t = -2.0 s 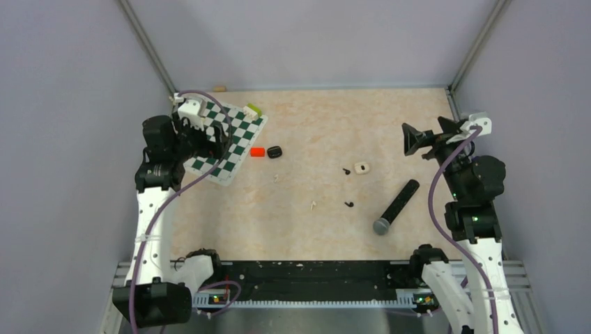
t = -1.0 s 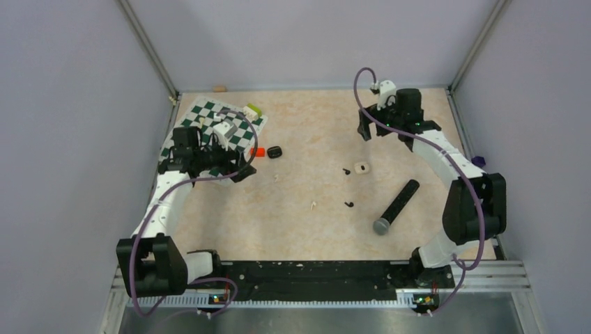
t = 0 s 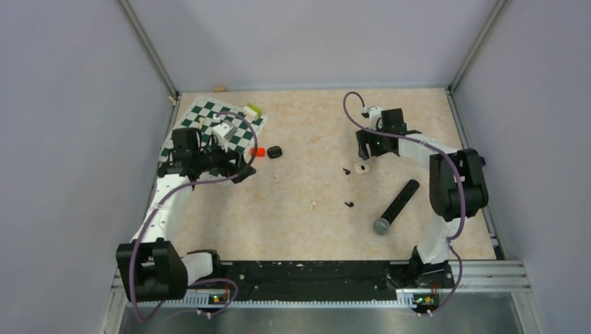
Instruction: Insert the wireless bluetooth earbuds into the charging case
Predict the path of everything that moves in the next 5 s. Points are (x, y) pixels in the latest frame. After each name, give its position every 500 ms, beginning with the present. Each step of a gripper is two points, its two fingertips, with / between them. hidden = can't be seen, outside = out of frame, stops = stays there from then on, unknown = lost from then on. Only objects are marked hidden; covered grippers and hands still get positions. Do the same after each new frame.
robot's right gripper: (359, 154)/(375, 148) (360, 158)/(371, 151) (358, 164)/(367, 158) (357, 169)/(364, 163) (356, 162)/(364, 156) (354, 168)/(361, 163) (354, 174)/(361, 169) (355, 176)/(361, 170) (355, 161)/(365, 153) (356, 163)/(365, 155) (353, 171)/(361, 167)

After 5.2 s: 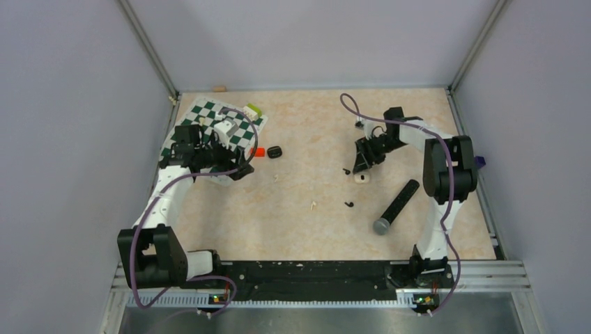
robot's left gripper: (237, 157)/(253, 169) (236, 156)/(253, 168) (236, 156)/(253, 168) (237, 156)/(253, 168) (239, 156)/(255, 169) (251, 160)/(264, 173) stops
robot's right gripper: (353, 173)/(361, 168) (357, 180)/(363, 174) (359, 179)/(362, 177) (357, 180)/(359, 178) (357, 174)/(359, 172) (360, 172)/(360, 172) (357, 178)/(364, 168) (347, 184)/(354, 173) (343, 195)/(348, 184) (348, 189)/(356, 178) (352, 188)/(360, 177)

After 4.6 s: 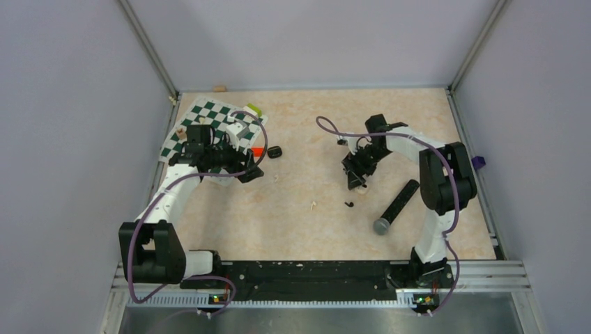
robot's right gripper: (349, 188)/(357, 177) (353, 188)/(360, 177) (353, 188)/(360, 177) (355, 189)/(361, 178) (357, 183)/(364, 175) (359, 176)/(366, 169) (356, 173)/(363, 165) (353, 163)/(361, 156) (353, 160)/(361, 152) (359, 181)/(367, 167) (367, 187)/(372, 166)

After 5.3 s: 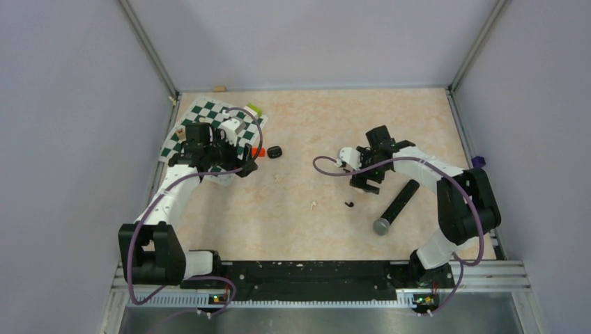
cream earbud charging case: (362, 186) (361, 185) hidden hidden hidden hidden (353, 156) hidden hidden hidden (333, 160)
robot's left gripper: (238, 156)/(257, 166) (238, 156)/(257, 166) (238, 156)/(257, 166) (238, 156)/(257, 166) (241, 155)/(259, 165) (306, 135)/(317, 146) (331, 141)/(340, 144) (345, 153)/(353, 156) (350, 157)/(353, 157) (348, 156)/(350, 158) (325, 155)/(326, 158)
robot's right gripper: (366, 190)/(369, 168) (360, 187)/(365, 167) (356, 186)/(361, 172) (359, 188)/(363, 177) (360, 185)/(363, 177) (352, 150)/(357, 139) (347, 156)/(352, 145) (348, 161)/(352, 150) (347, 161)/(352, 150) (350, 156)/(362, 135) (347, 161)/(352, 141)

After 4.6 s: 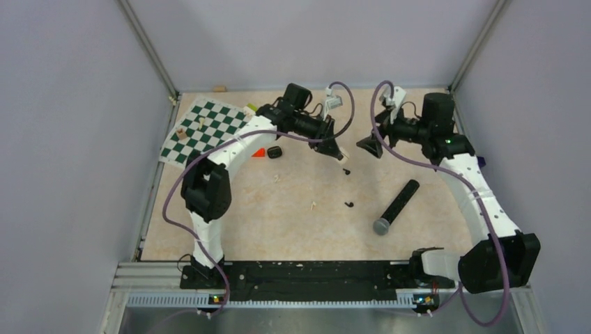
cream earbud charging case: (343, 156) (330, 161) (332, 164) (335, 168) (338, 171) (341, 163) stops
robot's left gripper: (339, 153)/(341, 155) (327, 159)/(328, 162) (335, 166)/(336, 169) (337, 170)/(338, 173) (336, 169)/(338, 178) (333, 162)/(337, 178) (337, 163)/(340, 175) stops
robot's right gripper: (356, 144)/(370, 121) (347, 166)/(349, 147) (342, 172)/(342, 155) (338, 174)/(338, 166) (338, 173)/(338, 170) (343, 160)/(344, 157) (343, 161)/(343, 158) (342, 163)/(342, 160) stops

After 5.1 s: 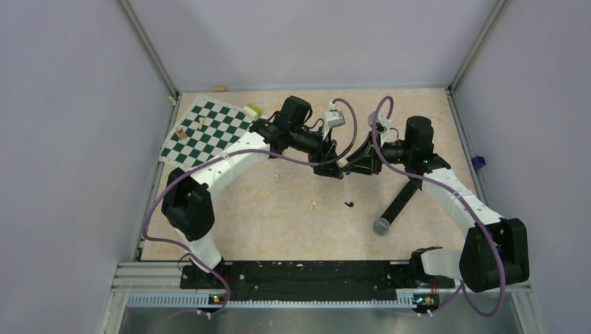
cream earbud charging case: (342, 164) (342, 165) (342, 166) (343, 167) (343, 168) (342, 166) (337, 161) (313, 143) (300, 152) (288, 155) (278, 151)
robot's left gripper: (340, 164)/(343, 177) (341, 168)/(343, 175) (341, 169)/(342, 173) (341, 170)/(342, 174) (341, 170)/(342, 174) (339, 169)/(341, 174) (338, 170)/(339, 175) (310, 145)/(312, 150) (294, 164)/(296, 168) (295, 161)/(298, 165) (280, 151)/(283, 156)
robot's right gripper: (342, 166)/(342, 163) (342, 166)/(342, 163) (342, 166)/(342, 163) (347, 165)/(348, 155) (346, 164)/(348, 149) (343, 165)/(347, 148) (351, 156)/(358, 141) (356, 147)/(363, 139) (345, 163)/(350, 160) (344, 174)/(349, 172) (314, 191)/(318, 184)

